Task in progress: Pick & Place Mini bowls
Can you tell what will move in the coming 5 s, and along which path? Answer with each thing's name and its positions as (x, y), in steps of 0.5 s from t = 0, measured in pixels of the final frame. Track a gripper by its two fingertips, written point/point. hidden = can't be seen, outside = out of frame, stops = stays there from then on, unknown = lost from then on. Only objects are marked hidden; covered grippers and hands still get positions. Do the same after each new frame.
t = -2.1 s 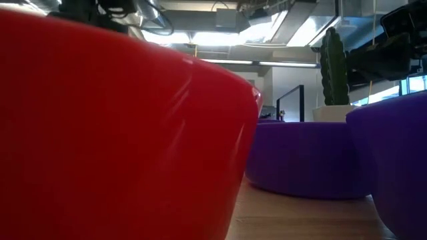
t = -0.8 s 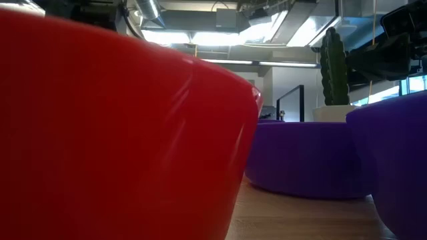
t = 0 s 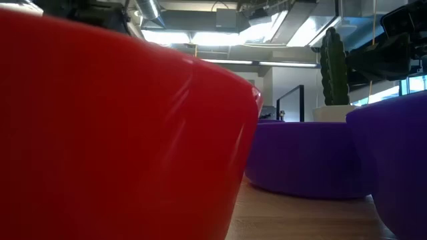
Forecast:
blue mini bowl: hidden hidden hidden hidden hidden hidden hidden (61, 37) (94, 29) (134, 18) (173, 24)
left gripper: (90, 132)/(110, 132) (90, 135)/(110, 135) (94, 137)/(106, 137) (97, 137)/(103, 137) (97, 137)/(102, 137) (94, 134)/(99, 134) (83, 107)/(87, 107) (54, 51)/(60, 49) (81, 31)/(85, 28) (122, 21)/(125, 16) (163, 29)/(166, 24)

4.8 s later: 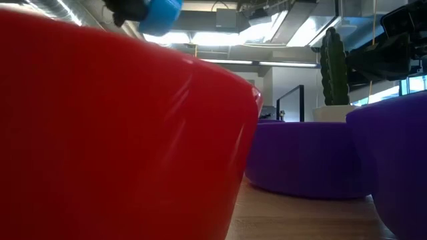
left gripper: (147, 15)/(149, 9) (165, 60)/(169, 58) (167, 103)/(170, 102) (167, 123)/(170, 123) (166, 125)/(171, 125) (164, 124)/(173, 124) (164, 113)/(176, 113) (160, 62)/(171, 61) (126, 24)/(132, 17) (87, 53)/(93, 53) (85, 53)/(92, 53)

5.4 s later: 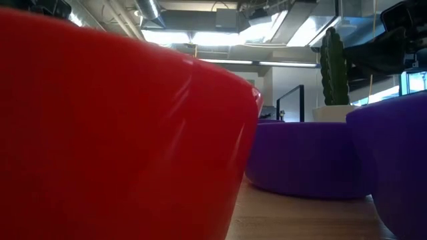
right gripper: (344, 52)/(343, 55) (344, 49)/(342, 53) (344, 49)/(342, 53) (344, 49)/(342, 53) (343, 44)/(341, 52) (343, 36)/(339, 50) (343, 28)/(336, 49) (307, 17)/(310, 41) (247, 46)/(256, 47) (233, 96)/(251, 94) (238, 118)/(256, 116)

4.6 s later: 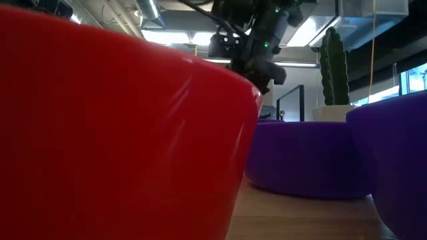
red mini bowl: hidden hidden (257, 129) hidden hidden hidden hidden hidden hidden hidden (252, 107)
right gripper: (232, 107)/(252, 105) (239, 121)/(257, 119) (248, 129)/(262, 128) (249, 135)/(264, 133) (250, 140)/(265, 139) (237, 128)/(253, 127) (224, 115)/(241, 115) (235, 134)/(249, 133) (240, 140)/(247, 139) (239, 125)/(244, 125) (237, 105)/(242, 105)

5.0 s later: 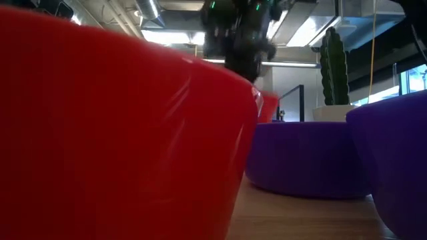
red mini bowl: (252, 107) (283, 10) (320, 33) (336, 45) (336, 41) (336, 40) (334, 41) hidden hidden hidden hidden
right gripper: (237, 105)/(242, 105) (284, 1)/(287, 5) (319, 31)/(320, 37) (335, 42)/(337, 49) (336, 39)/(338, 45) (336, 38)/(337, 45) (325, 43)/(327, 49) (279, 63)/(281, 66) (233, 82)/(236, 83) (215, 100)/(219, 100) (216, 117)/(220, 117)

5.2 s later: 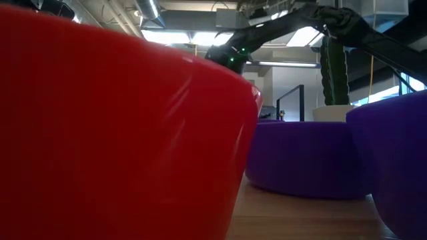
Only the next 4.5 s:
right gripper: (217, 123)/(220, 123) (215, 124)/(222, 124) (212, 121)/(223, 121) outside outside (327, 4)/(324, 19) (327, 18)/(324, 44) (329, 19)/(326, 46) (331, 20)/(327, 48) (327, 27)/(326, 53)

